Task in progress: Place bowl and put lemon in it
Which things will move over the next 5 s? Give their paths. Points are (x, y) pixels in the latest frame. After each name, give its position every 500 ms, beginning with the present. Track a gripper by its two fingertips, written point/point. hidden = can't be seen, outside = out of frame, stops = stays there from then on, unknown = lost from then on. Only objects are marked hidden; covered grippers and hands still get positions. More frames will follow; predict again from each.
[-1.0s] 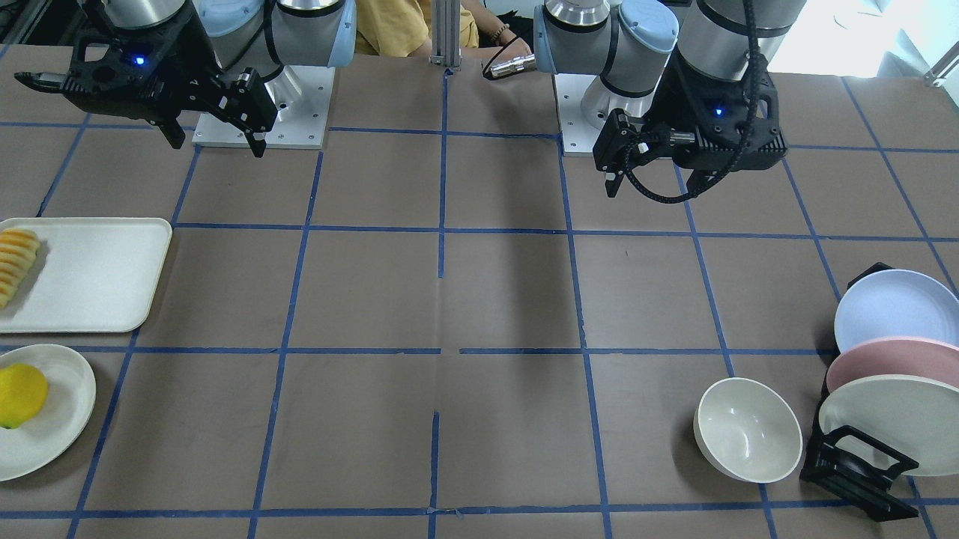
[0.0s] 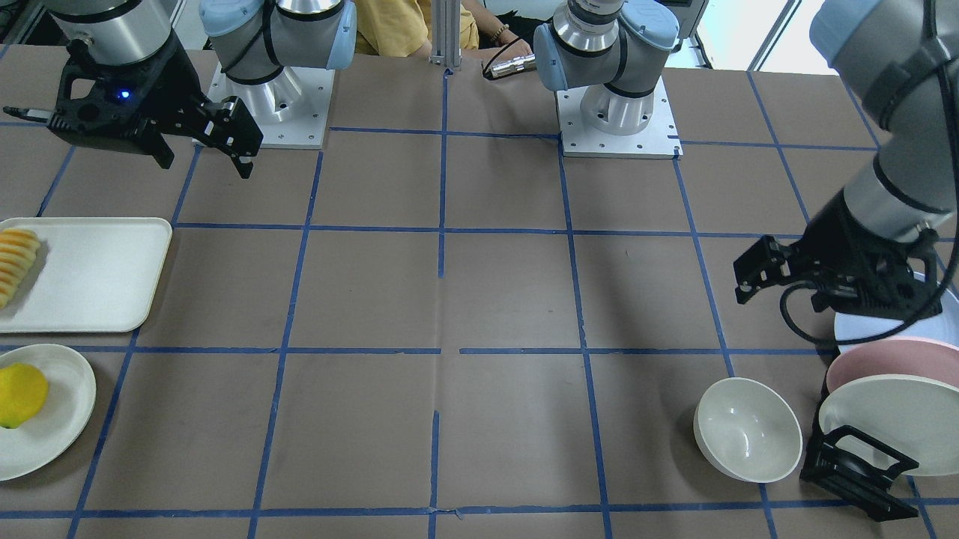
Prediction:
white bowl: (748, 430) (748, 430) (746, 428) (740, 422) (734, 416) (718, 409) (694, 402) (636, 391) (511, 373) (464, 366) (456, 364)
yellow lemon: (19, 395) (19, 395) (19, 395) (19, 395) (19, 395) (19, 395) (19, 395) (17, 387) (9, 363) (67, 348) (159, 339)
robot's left gripper: (808, 306)/(739, 299) (831, 378)/(769, 374) (812, 405)/(755, 402) (790, 410)/(739, 407) (773, 413)/(749, 412) (768, 419)/(768, 419) (753, 413)/(753, 413) (678, 393)/(678, 393) (543, 370)/(543, 370) (496, 362)/(496, 362) (492, 356)/(487, 355)
robot's right gripper: (243, 175)/(171, 166) (120, 240)/(50, 230) (47, 314)/outside (19, 365)/outside (29, 385)/outside (41, 388)/outside (51, 390)/outside (32, 382)/outside (17, 362)/outside (66, 336)/(19, 337) (178, 320)/(133, 316)

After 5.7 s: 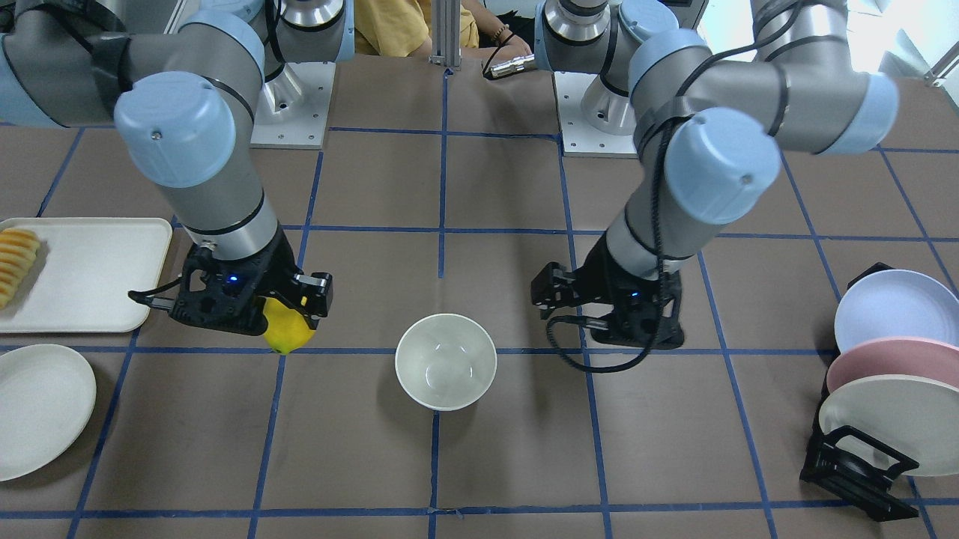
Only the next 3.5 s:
yellow lemon: (286, 325) (373, 342) (431, 356) (435, 364) (438, 372) stops
robot's left gripper: (608, 321)/(544, 315) (702, 249)/(631, 246) (684, 224)/(611, 218) (674, 223)/(601, 216) stops
robot's right gripper: (312, 320)/(270, 314) (407, 341)/(366, 337) (454, 348)/(415, 346) (459, 365)/(422, 363) (459, 370)/(423, 368) (463, 366)/(405, 363) (397, 335)/(331, 328) (261, 236)/(188, 223)

